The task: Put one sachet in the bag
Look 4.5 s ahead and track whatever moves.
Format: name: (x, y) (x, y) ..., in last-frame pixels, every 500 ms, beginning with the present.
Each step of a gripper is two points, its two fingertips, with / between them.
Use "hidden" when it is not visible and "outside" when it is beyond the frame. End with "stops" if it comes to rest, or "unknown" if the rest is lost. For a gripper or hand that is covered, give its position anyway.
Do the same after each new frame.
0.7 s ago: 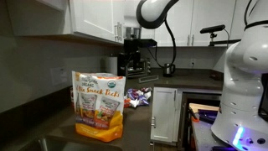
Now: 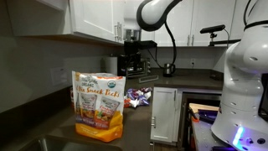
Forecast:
orange and white snack sachet: (129, 103) (129, 103) (129, 103) (129, 102) (130, 98) (131, 94) (130, 84) (128, 70) (120, 64) (108, 71)
black robot gripper: (130, 74)/(134, 71) (129, 88)/(132, 83) (126, 99)/(130, 94) (124, 106)/(127, 101) (126, 101)/(128, 97) (128, 95)/(129, 93) (128, 85)/(129, 83) (126, 71)/(127, 69) (118, 64)/(119, 63) (106, 71)/(108, 70)

